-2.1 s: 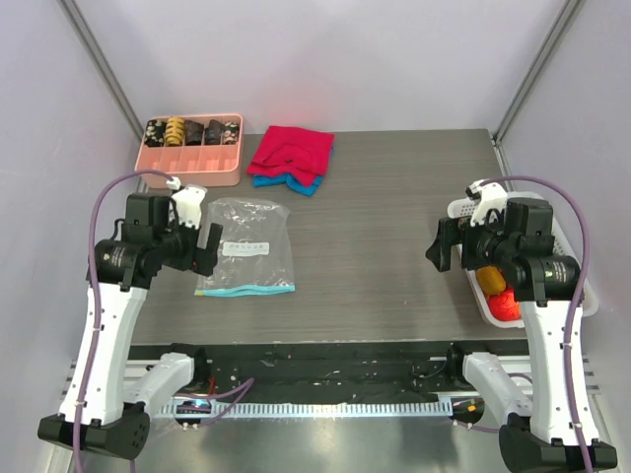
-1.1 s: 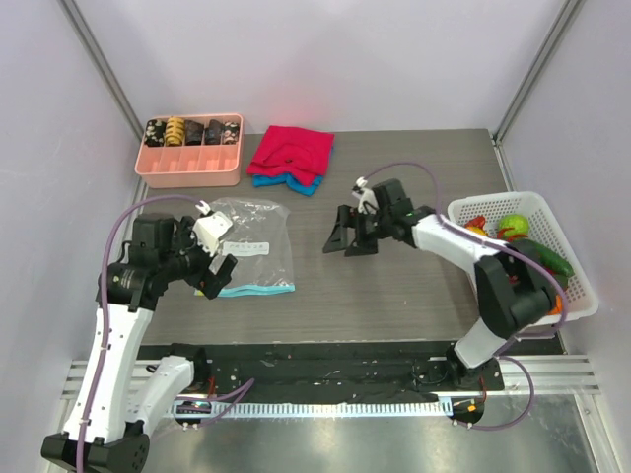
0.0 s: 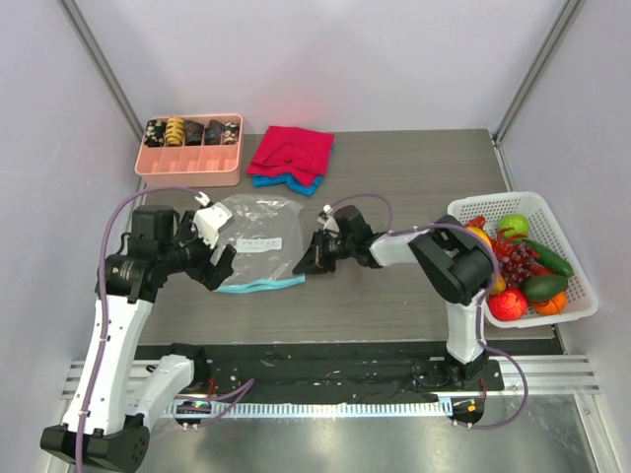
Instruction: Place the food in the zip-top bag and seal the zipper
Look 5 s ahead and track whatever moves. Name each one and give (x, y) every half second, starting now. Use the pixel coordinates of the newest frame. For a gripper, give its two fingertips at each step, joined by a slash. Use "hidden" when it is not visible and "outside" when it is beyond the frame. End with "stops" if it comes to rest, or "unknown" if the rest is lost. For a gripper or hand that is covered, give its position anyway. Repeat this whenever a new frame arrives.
clear zip-top bag with blue zipper: (257, 243) (270, 240) (269, 240) (269, 241) (266, 248) (270, 241) (277, 231) (280, 231) (278, 232) (270, 229) (268, 230)
robot's left gripper: (209, 247)/(233, 270) (245, 259)/(256, 281) (252, 259)/(261, 281) (259, 261)/(263, 272) (270, 253)/(270, 254) (283, 239)/(283, 239) (295, 223)/(295, 223) (257, 217)/(258, 217) (250, 225)/(251, 225) (267, 224)/(268, 224) (273, 225)/(274, 225)
robot's right gripper: (294, 272)/(294, 272) (299, 260)/(299, 260) (300, 258)/(300, 258) (297, 254)/(297, 254) (287, 207)/(297, 216) (329, 216)/(346, 222) (309, 221)/(323, 223) (320, 223)/(320, 223) (331, 232)/(342, 231) (423, 186)/(450, 184) (489, 208)/(514, 209)

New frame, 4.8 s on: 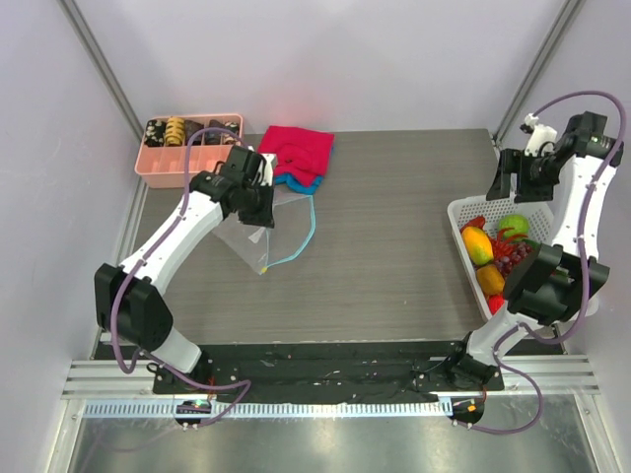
red toy lobster: (506, 248) (506, 248) (506, 248) (506, 248) (512, 243) (529, 229) (524, 222) (490, 231) stops
brownish-orange oval fruit: (490, 279) (490, 279) (490, 279) (490, 279) (410, 294) (338, 317) (344, 344) stops
white plastic basket: (522, 258) (522, 258) (522, 258) (522, 258) (506, 258) stops
yellow mango: (477, 245) (477, 245) (477, 245) (477, 245) (459, 232) stops
round light green fruit: (513, 228) (513, 228) (513, 228) (513, 228) (503, 230) stops
purple grapes: (516, 263) (516, 263) (516, 263) (516, 263) (475, 250) (471, 251) (471, 254) stops
large red apple: (507, 305) (507, 305) (507, 305) (507, 305) (496, 282) (503, 277) stops
robot's left gripper: (273, 224)/(273, 224) (277, 230)/(277, 230) (276, 232)/(277, 232) (276, 236)/(276, 236) (277, 235)/(277, 235) (278, 233)/(278, 233) (279, 233)/(279, 233) stops
robot's right gripper: (487, 198)/(513, 200) (485, 219)/(505, 222) (473, 224)/(491, 231) (470, 222)/(481, 227) (488, 211)/(488, 211) (506, 194)/(507, 194) (500, 183)/(501, 183) (448, 192)/(453, 192) (481, 200)/(506, 203) (521, 244)/(546, 235) (520, 265)/(538, 254)

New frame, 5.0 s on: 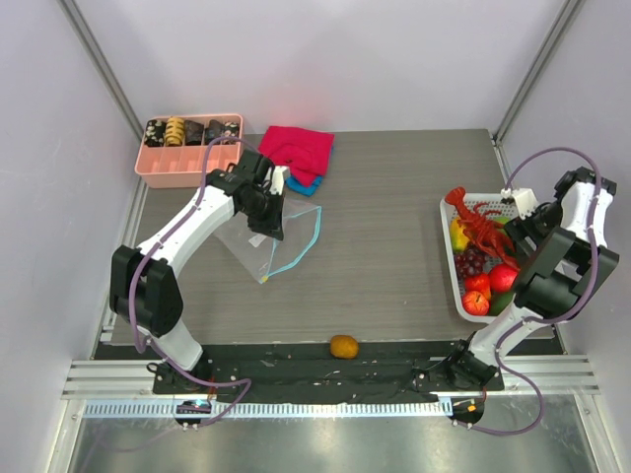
clear zip-top bag with blue zipper: (268, 236) (267, 235) (266, 232) (265, 226) (263, 221) (262, 220) (259, 222) (255, 228) (254, 234) (265, 242) (271, 246)
red toy lobster: (487, 233) (485, 230) (483, 230) (484, 216) (476, 198) (411, 198) (331, 232) (317, 232) (304, 236) (298, 244) (291, 252)
yellow mango: (460, 235) (460, 235) (460, 235) (461, 228) (462, 222) stops
purple grapes: (470, 256) (470, 256) (470, 256) (471, 250) (471, 243) stops
dark green avocado: (502, 301) (502, 301) (502, 301) (501, 294) (501, 288) (501, 288) (501, 288) hidden hidden hidden hidden
bright orange: hidden hidden (532, 305) hidden hidden hidden hidden (525, 292) stops
small red-orange apple: (475, 303) (475, 303) (475, 303) (473, 295) (470, 288) stops
red bell pepper: (477, 285) (477, 285) (477, 285) (476, 279) (474, 272) (474, 272) (474, 272) hidden hidden hidden hidden
robot's left gripper: (282, 237)/(282, 237) (281, 237)/(281, 237) (282, 233)/(282, 233) (282, 231)/(283, 231) (272, 220)/(272, 220) (264, 219)/(264, 219) (264, 219)/(264, 219) (265, 222)/(265, 222) (279, 228)/(280, 228) (293, 229)/(293, 229) (303, 228)/(303, 228)
robot's right gripper: (519, 265)/(537, 254) (522, 251)/(538, 240) (510, 254)/(526, 241) (513, 250)/(521, 242) (511, 206)/(522, 194) (444, 197)/(452, 183) (361, 232)/(366, 216) (347, 229)/(351, 212) (337, 228)/(340, 212) (329, 232)/(332, 216) (322, 241)/(324, 225)

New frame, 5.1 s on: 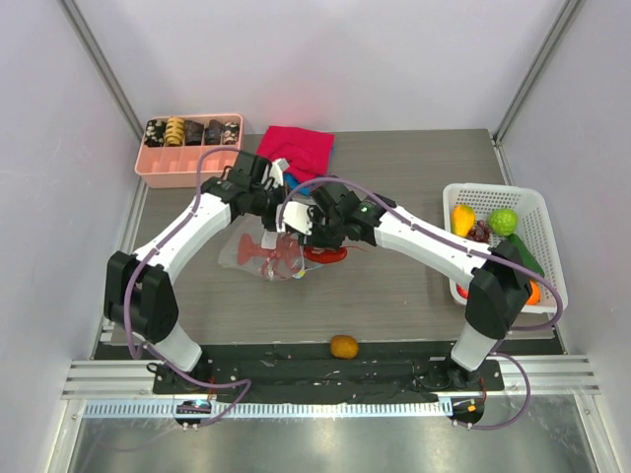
clear zip-top bag with blue zipper: (271, 246) (275, 251) (273, 256) (272, 262) (277, 267) (277, 264) stops
red toy lobster: (290, 253) (293, 256) (286, 258) (281, 264) (279, 270) stops
robot's left gripper: (305, 230)/(305, 229) (312, 240)/(313, 240) (316, 246)/(316, 246) (311, 253)/(311, 253) (309, 254)/(309, 254) (308, 249)/(308, 249) (308, 245)/(308, 245) stops
robot's right gripper: (321, 242)/(322, 226) (333, 245)/(334, 228) (320, 247)/(320, 230) (315, 250)/(320, 223) (348, 227)/(362, 213) (351, 274)/(360, 276) (341, 266)/(345, 269) (328, 260)/(332, 263) (336, 254)/(338, 257) (331, 258)/(334, 261) (332, 265)/(336, 268)

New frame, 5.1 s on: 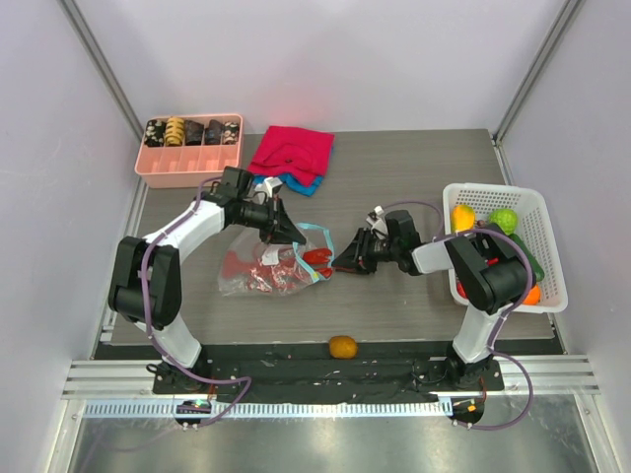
clear zip-top bag with blue zipper: (274, 260) (274, 260) (274, 261) (274, 261) (274, 261) (276, 255) (284, 234) (283, 242) (285, 250) (284, 253) (284, 256)
red toy lobster: (276, 267) (276, 267) (276, 267) (276, 267) (276, 267) (278, 260) (288, 238) (286, 249) (287, 259) stops
robot's left gripper: (305, 241)/(306, 241) (305, 241)/(306, 241) (305, 241)/(305, 241) (304, 241)/(304, 241) (304, 241)/(304, 241) (289, 229)/(289, 229) (257, 217)/(258, 217) (274, 240)/(275, 240) (255, 214)/(274, 223) (298, 217)/(308, 237) (301, 223)/(307, 248)
robot's right gripper: (332, 265)/(336, 269) (329, 263)/(333, 267) (326, 258)/(330, 263) (335, 251)/(338, 256) (331, 254)/(334, 258) (330, 245)/(330, 245) (326, 219)/(326, 219) (315, 223)/(315, 223) (319, 228)/(319, 228) stops

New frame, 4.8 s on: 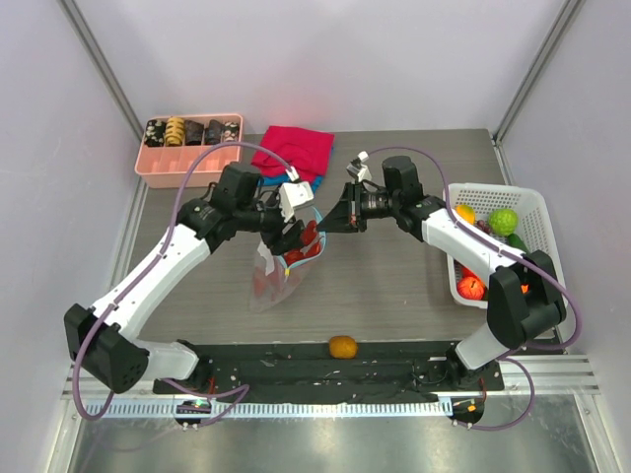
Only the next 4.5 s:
clear zip-top bag with blue zipper: (284, 255) (284, 258) (285, 260) (286, 269) (287, 277) (292, 267) (290, 259) (288, 255) (280, 257) (275, 262)
red toy lobster: (287, 262) (286, 265) (286, 266) (289, 275) (287, 287) (294, 276) (293, 270) (292, 264) (282, 263) (275, 267)
robot's left gripper: (296, 222)/(304, 245) (308, 221)/(314, 243) (312, 226)/(318, 242) (310, 225)/(318, 239) (296, 236)/(308, 245) (284, 228)/(308, 242) (257, 206)/(284, 220) (267, 229)/(268, 229) (269, 229)/(269, 229) (270, 233)/(270, 233)
robot's right gripper: (318, 230)/(318, 230) (317, 232)/(317, 232) (317, 233)/(317, 233) (316, 232)/(316, 232) (318, 229)/(318, 229) (320, 230)/(320, 230) (321, 228)/(321, 228) (323, 227)/(330, 226) (346, 301)/(347, 270) (355, 373)/(340, 339)

